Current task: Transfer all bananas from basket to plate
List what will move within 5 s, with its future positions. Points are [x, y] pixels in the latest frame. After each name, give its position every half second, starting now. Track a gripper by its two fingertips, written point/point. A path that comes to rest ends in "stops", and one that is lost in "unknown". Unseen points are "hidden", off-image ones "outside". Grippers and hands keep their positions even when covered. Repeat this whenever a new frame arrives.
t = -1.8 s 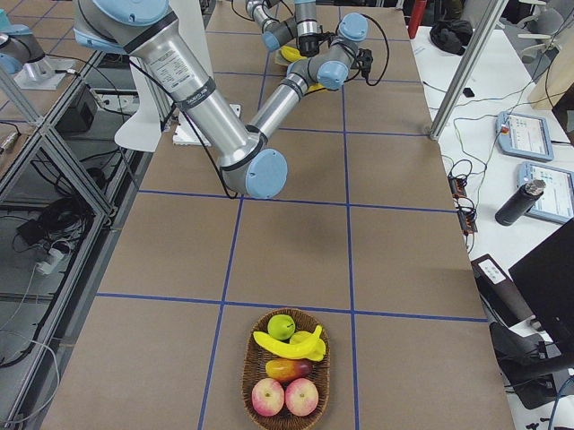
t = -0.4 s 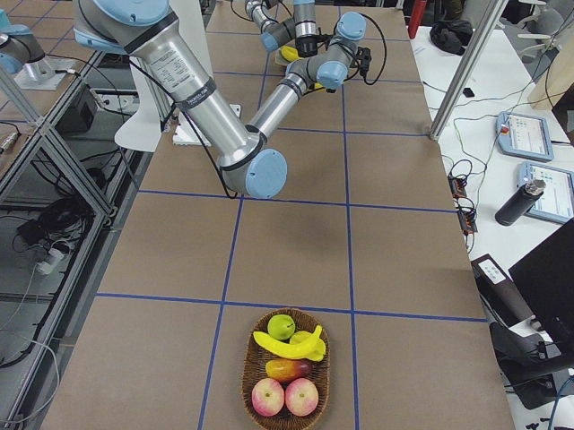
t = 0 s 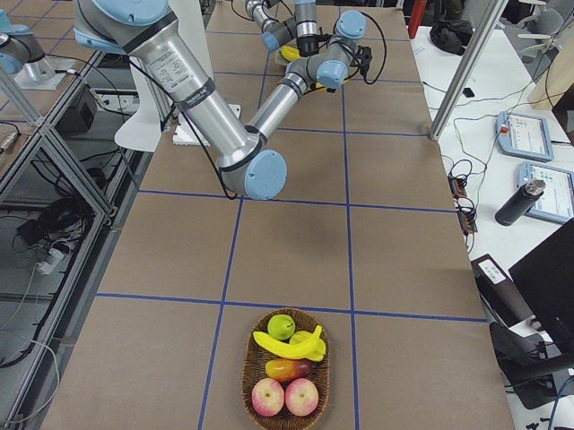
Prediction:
yellow banana: [321, 83] [320, 68] [315, 60] [309, 55] [302, 50] [299, 50] stops
robot's left gripper: [313, 89]/[315, 87] [310, 73]/[312, 73] [301, 55]/[303, 55] [295, 48]/[297, 48] [288, 46]/[290, 48] [285, 50]/[288, 52] [283, 53]/[285, 55] [283, 51]/[287, 55] [292, 42]/[298, 45] [312, 27]/[317, 28] [321, 24]/[325, 25]
robot's right gripper: [333, 67]/[330, 89] [347, 78]/[342, 100] [358, 99]/[352, 122] [364, 124]/[357, 147] [364, 138]/[358, 161] [362, 147]/[358, 170] [362, 150]/[357, 173] [361, 150]/[357, 173] [362, 154]/[358, 177] [358, 199]/[358, 224] [335, 266]/[338, 294]

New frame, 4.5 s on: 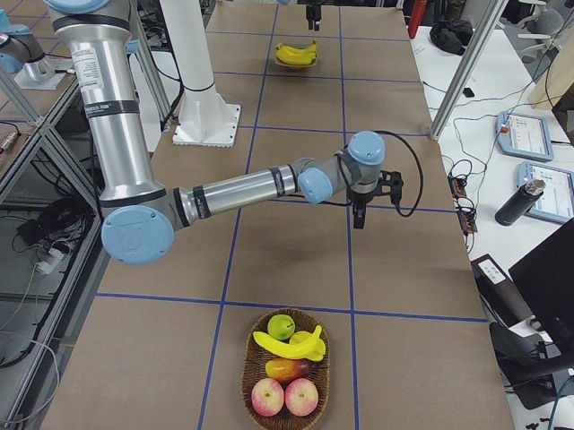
yellow banana: [289, 347] [289, 347] [289, 347] [289, 347] [289, 347] [289, 347] [289, 347] [289, 346] [292, 344] [306, 332] [328, 274]
robot's left gripper: [312, 27]/[317, 28] [321, 24]/[325, 25] [323, 25]/[328, 26] stops
robot's right gripper: [358, 200]/[357, 226] [334, 267]/[337, 296] [318, 309]/[322, 340] [308, 327]/[310, 359] [304, 333]/[305, 365] [300, 331]/[302, 362] [294, 336]/[297, 367] [295, 342]/[297, 364] [302, 340]/[304, 354] [316, 329]/[318, 344] [344, 298]/[347, 312]

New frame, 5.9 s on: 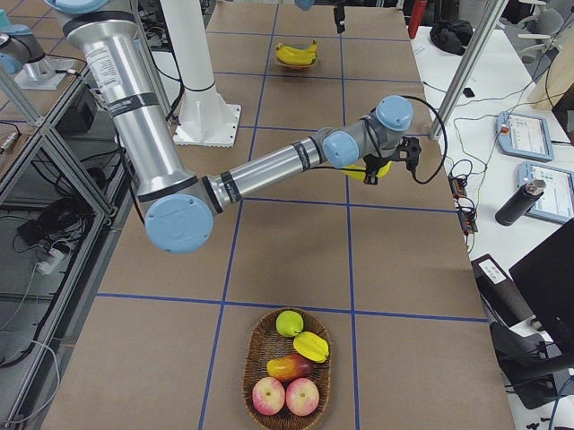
yellow banana: [366, 171] [346, 140] [330, 110] [324, 99] [321, 92] [318, 85] [317, 85] [317, 84] [317, 84] [317, 84] hidden
robot's left gripper: [341, 31]/[343, 29] [336, 42]/[336, 40] [327, 57]/[325, 54] [319, 67]/[316, 63] [314, 71]/[311, 66] [308, 79]/[305, 73] [303, 82]/[300, 76] [301, 84]/[299, 79] [299, 85]/[298, 83] stops
robot's right gripper: [367, 169]/[366, 180] [343, 130]/[343, 140] [329, 107]/[330, 116] [322, 94]/[323, 103] [318, 91]/[320, 100] [319, 84]/[320, 93] stops

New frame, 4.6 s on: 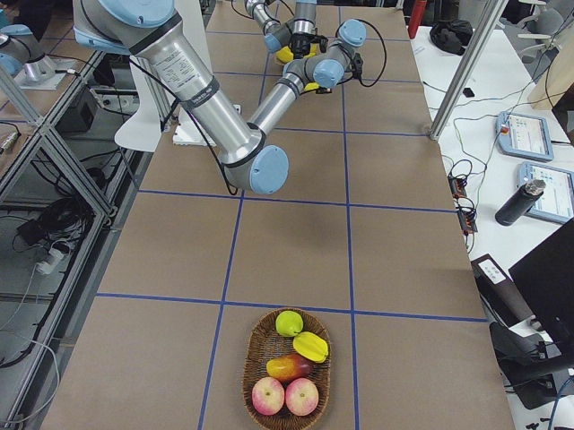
yellow banana: [317, 84] hidden hidden hidden hidden [332, 41] [321, 41] [320, 25] [312, 22] [307, 27] [304, 33]
robot's left gripper: [297, 87]/[295, 84] [296, 87]/[295, 85] [295, 86]/[295, 84] [306, 80]/[306, 78] [324, 53]/[326, 52] [320, 44]/[322, 43] [310, 45]/[312, 45] [309, 27]/[310, 28] [301, 24]/[301, 26] [296, 29]/[296, 32] [292, 34]/[291, 37]
robot's right gripper: [316, 83]/[318, 92] [316, 83]/[317, 92] [316, 76]/[318, 97] [325, 78]/[326, 100] [341, 91]/[341, 113] [347, 101]/[346, 122] [349, 111]/[349, 132] [348, 115]/[348, 135] stops

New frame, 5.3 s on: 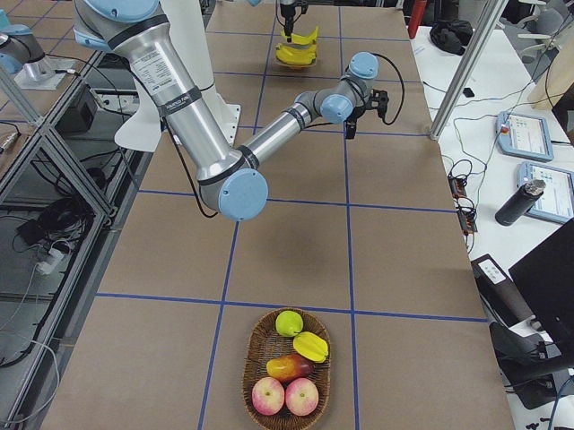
robot's left gripper: [291, 35]/[290, 39] [293, 36]/[291, 40] [293, 37]/[292, 40] [295, 35]/[294, 40] [299, 32]/[297, 41] [307, 30]/[306, 38] [320, 22]/[317, 32] [337, 7]/[333, 18] outside/[340, 1] outside outside
robot's right gripper: [349, 116]/[348, 137] [349, 116]/[348, 137] [349, 116]/[348, 137] [349, 117]/[348, 137] [350, 117]/[349, 138] [358, 130]/[357, 151] [361, 174]/[364, 197] [355, 242]/[359, 269] [339, 286]/[343, 318] [330, 302]/[332, 336] [334, 296]/[332, 330]

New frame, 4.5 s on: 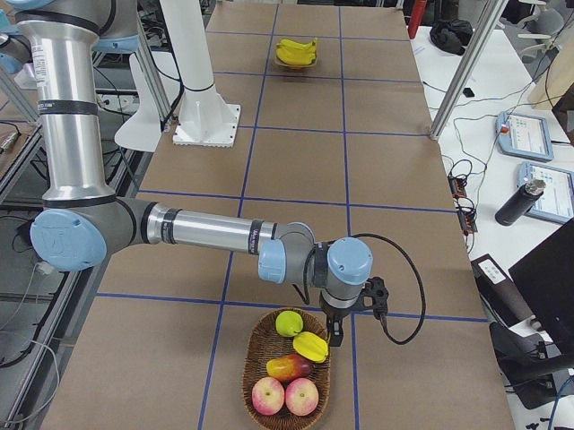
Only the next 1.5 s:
robot's right gripper: [330, 302]/[332, 337] [334, 296]/[332, 330] [335, 288]/[332, 321] [340, 278]/[336, 309]

